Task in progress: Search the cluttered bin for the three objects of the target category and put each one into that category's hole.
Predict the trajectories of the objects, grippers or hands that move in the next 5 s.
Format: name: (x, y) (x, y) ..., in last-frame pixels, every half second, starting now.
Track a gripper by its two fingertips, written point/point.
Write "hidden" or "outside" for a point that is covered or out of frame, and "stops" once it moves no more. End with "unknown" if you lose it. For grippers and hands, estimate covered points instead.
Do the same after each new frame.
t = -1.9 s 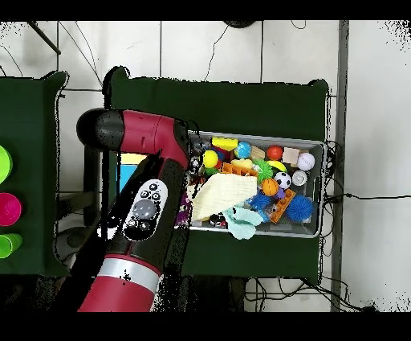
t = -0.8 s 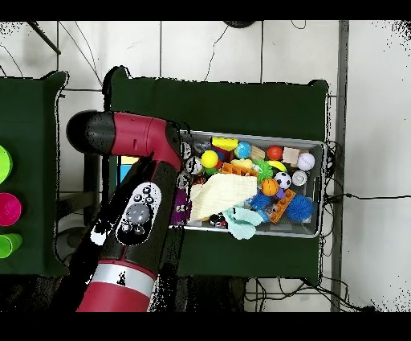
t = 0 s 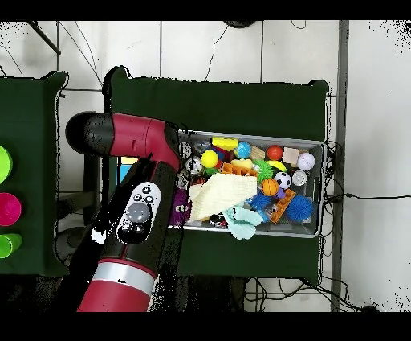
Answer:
gripper: (146, 130)/(146, 130) (145, 131)/(145, 131) (140, 131)/(140, 131) (137, 127)/(137, 127) (137, 127)/(137, 127) (139, 126)/(139, 126) (142, 123)/(142, 123) (144, 127)/(144, 127) (148, 128)/(148, 128) (153, 129)/(153, 129) (153, 135)/(153, 135)

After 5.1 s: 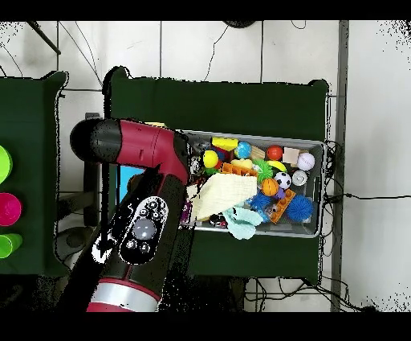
gripper: (152, 136)/(152, 136) (151, 137)/(151, 137) (151, 138)/(151, 138) (147, 140)/(147, 140) (143, 141)/(143, 141) (144, 143)/(144, 143) (151, 146)/(151, 146) (152, 147)/(152, 147) (149, 149)/(149, 149) (145, 149)/(145, 149) (149, 146)/(149, 146)

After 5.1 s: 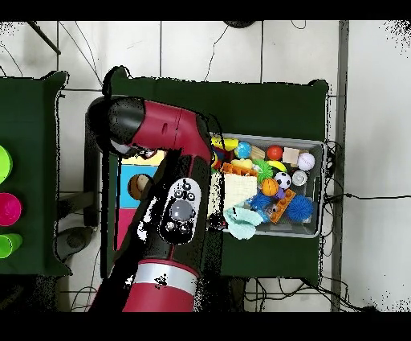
gripper: (148, 146)/(148, 146) (146, 134)/(146, 134) (145, 132)/(145, 132) (147, 133)/(147, 133) (148, 133)/(148, 133) (148, 133)/(148, 133) (148, 136)/(148, 136) (149, 143)/(149, 143) (151, 143)/(151, 143) stops

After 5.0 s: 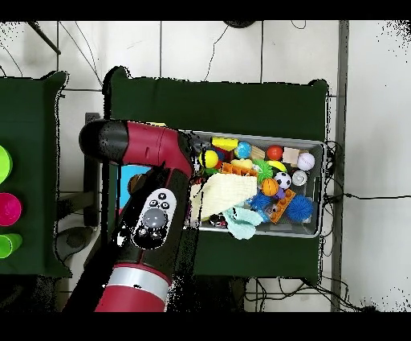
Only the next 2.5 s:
gripper: (153, 142)/(153, 142) (153, 143)/(153, 143) (152, 149)/(152, 149) (151, 149)/(151, 149) (148, 150)/(148, 150) (142, 147)/(142, 147)

